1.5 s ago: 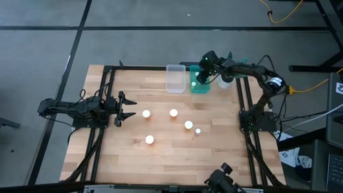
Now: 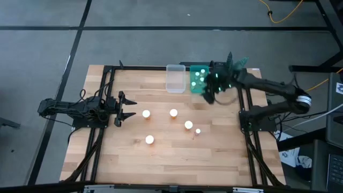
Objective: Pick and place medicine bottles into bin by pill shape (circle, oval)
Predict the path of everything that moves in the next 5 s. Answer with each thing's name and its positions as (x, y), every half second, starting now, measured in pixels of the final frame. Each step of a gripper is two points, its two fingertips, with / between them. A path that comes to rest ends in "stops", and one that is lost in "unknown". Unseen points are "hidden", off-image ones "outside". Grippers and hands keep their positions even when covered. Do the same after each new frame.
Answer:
robot's right gripper: (201, 95)/(203, 90) (211, 129)/(211, 123) (204, 132)/(204, 126) (199, 134)/(198, 127) (196, 136)/(194, 129) (197, 135)/(196, 130) (200, 112)/(201, 109) (206, 85)/(208, 82) (204, 85)/(206, 82) (201, 86)/(204, 83) (200, 84)/(204, 80)

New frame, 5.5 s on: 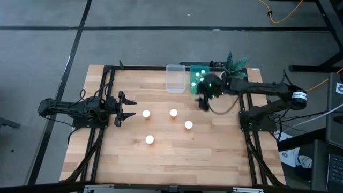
orange pill bottle: (189, 126) (189, 126) (189, 126) (189, 126) (189, 126) hidden hidden (173, 74) stops
robot's right gripper: (194, 100)/(196, 94) (202, 129)/(200, 122) (199, 129)/(199, 120) (189, 131)/(189, 121) (187, 129)/(187, 122) (181, 99)/(182, 92) (173, 71)/(176, 65) (171, 75)/(173, 70) (171, 76)/(174, 69) (176, 85)/(178, 78) (189, 111)/(189, 102)

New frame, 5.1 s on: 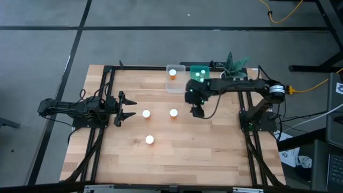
orange pill bottle: (174, 114) (174, 114) (174, 114) (173, 115) (173, 113) (179, 88) (179, 77) (174, 81) (172, 83) stops
robot's right gripper: (190, 112)/(190, 104) (188, 117)/(187, 108) (180, 116)/(179, 108) (173, 120)/(171, 112) (171, 116)/(171, 110) (177, 81)/(179, 75) (175, 80)/(177, 75) (172, 84)/(173, 79) (171, 86)/(173, 80) (168, 85)/(170, 79) (161, 116)/(159, 108)

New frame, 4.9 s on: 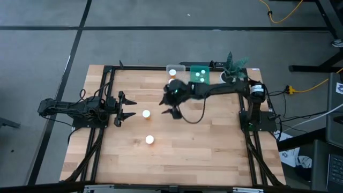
orange pill bottle: (146, 115) (146, 115) (146, 115) (146, 115) (146, 115) (146, 115) (146, 115) (150, 109) (159, 94) (167, 79) (174, 70)
robot's right gripper: (163, 112)/(160, 104) (159, 121)/(157, 113) (155, 120)/(154, 109) (154, 118)/(154, 108) (146, 121)/(145, 111) (146, 121)/(145, 111) (146, 119)/(145, 109) (146, 118)/(146, 110) (148, 112)/(148, 105) (162, 87)/(164, 80) (176, 72)/(179, 67)

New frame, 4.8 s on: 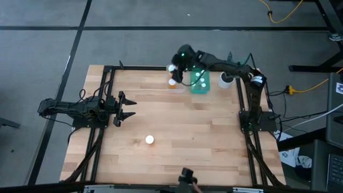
orange pill bottle: (173, 70) (177, 72) (180, 73) stops
orange pill bottle: (150, 140) (150, 140) (150, 140) (150, 140) (150, 140) (150, 140) (150, 140) (150, 140) (150, 140) (154, 138) (162, 133)
robot's left gripper: (137, 104)/(136, 113) (137, 103)/(136, 112) (137, 103)/(136, 112) (137, 103)/(136, 112) (137, 103)/(136, 112) (137, 103)/(136, 112) (137, 103)/(136, 112) (140, 118)/(138, 126) (142, 141)/(141, 148) (150, 144)/(149, 151) (159, 137)/(158, 144)
robot's right gripper: (171, 72)/(173, 67) (177, 72)/(180, 67) (179, 74)/(182, 69) (179, 77)/(181, 72) (178, 77)/(182, 70) (172, 83)/(173, 75) (176, 107)/(176, 98) (180, 110)/(181, 101) stops

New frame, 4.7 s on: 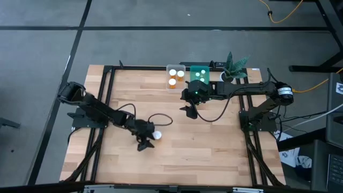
orange pill bottle: (157, 136) (165, 131) (174, 126) (178, 123) (178, 123) (178, 123) (178, 123) (178, 123) (178, 123) hidden hidden
robot's left gripper: (155, 140)/(154, 147) (160, 142)/(159, 148) (173, 136)/(172, 143) (173, 129)/(171, 135) (151, 111)/(151, 119) (141, 103)/(142, 111) stops
robot's right gripper: (180, 109)/(181, 100) (182, 110)/(183, 100) (184, 106)/(186, 97) (193, 98)/(196, 88) (202, 103)/(205, 94) (198, 112)/(200, 102) (195, 120)/(195, 111) (186, 125)/(185, 116) (180, 128)/(178, 118) (178, 128)/(177, 118) (179, 114)/(179, 106)

